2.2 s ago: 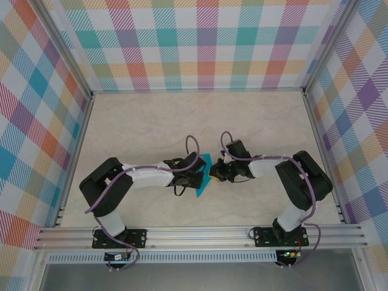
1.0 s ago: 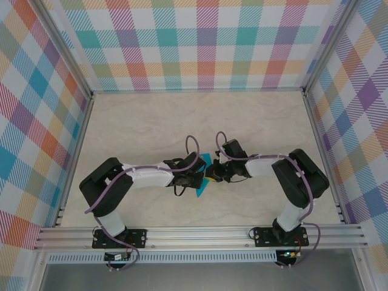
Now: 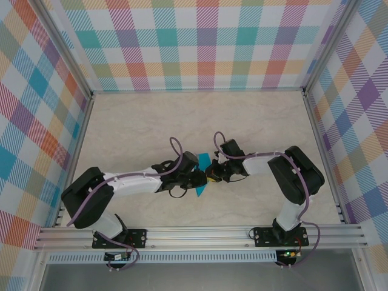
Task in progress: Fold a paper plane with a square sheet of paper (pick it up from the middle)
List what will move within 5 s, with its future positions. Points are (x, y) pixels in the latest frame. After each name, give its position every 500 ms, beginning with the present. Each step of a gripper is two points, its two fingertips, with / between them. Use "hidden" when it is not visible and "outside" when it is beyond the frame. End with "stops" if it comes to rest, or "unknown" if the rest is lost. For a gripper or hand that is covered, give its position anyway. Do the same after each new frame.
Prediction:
robot's left gripper: (202, 181)/(205, 180) (203, 189)/(206, 188) (200, 194)/(203, 193) (193, 196)/(197, 195) (202, 192)/(205, 191) (191, 199)/(195, 197) (196, 188)/(199, 187) (197, 188)/(200, 185) (193, 193)/(196, 191) (182, 197)/(186, 194) (194, 188)/(198, 186)

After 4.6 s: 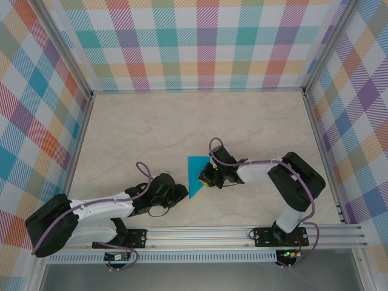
robot's left gripper: (183, 195)/(187, 192) (194, 190)/(197, 188) (191, 192)/(193, 191) (191, 192)/(193, 191) (191, 192)/(193, 191) (191, 192)/(193, 191) (190, 193)/(192, 191) (185, 192)/(189, 189) (191, 194)/(195, 191) (182, 200)/(186, 197) (187, 192)/(191, 190)
robot's right gripper: (200, 180)/(201, 181) (200, 180)/(201, 181) (198, 177)/(198, 177) (197, 184)/(197, 184) (209, 174)/(209, 174) (198, 173)/(198, 174) (198, 180)/(198, 180) stops

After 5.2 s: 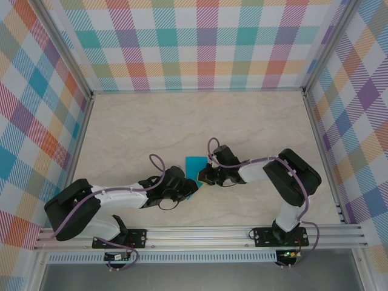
robot's left gripper: (192, 190)/(196, 187) (190, 195)/(195, 192) (183, 200)/(188, 197) (188, 185)/(192, 183) (191, 181)/(195, 180) (188, 182)/(192, 180) (189, 182)/(192, 180) (188, 182)/(192, 180) (182, 185)/(189, 182) (182, 187)/(194, 187) (188, 188)/(200, 191)
robot's right gripper: (198, 179)/(199, 180) (198, 179)/(199, 179) (198, 179)/(199, 179) (206, 171)/(211, 174) (208, 175)/(214, 179) (204, 174)/(210, 179) (199, 166)/(204, 170) (202, 165)/(205, 167) (203, 171)/(204, 172) (200, 170)/(203, 172) (198, 167)/(201, 169)

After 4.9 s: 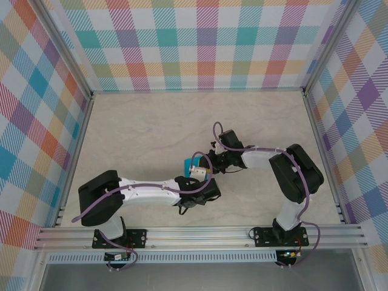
robot's left gripper: (189, 188)/(201, 191) (186, 190)/(195, 191) (186, 192)/(193, 193) (188, 192)/(191, 192) (189, 192)/(191, 192) (187, 189)/(188, 190) (191, 189)/(193, 189) (188, 189)/(189, 188) (188, 191)/(190, 191) (186, 187)/(191, 187) (180, 190)/(190, 191)
robot's right gripper: (198, 167)/(201, 169) (197, 166)/(201, 168) (198, 166)/(200, 168) (198, 167)/(201, 168) (202, 162)/(208, 166) (211, 166)/(218, 170) (203, 173)/(207, 175) (195, 176)/(198, 177) (191, 177)/(194, 178) stops

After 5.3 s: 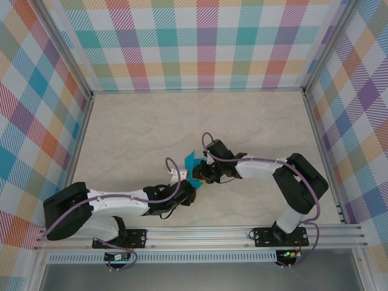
robot's left gripper: (182, 188)/(192, 190) (182, 188)/(191, 189) (186, 189)/(190, 190) (189, 188)/(191, 189) (190, 188)/(192, 188) (187, 189)/(189, 189) (187, 190)/(189, 190) (188, 187)/(190, 187) stops

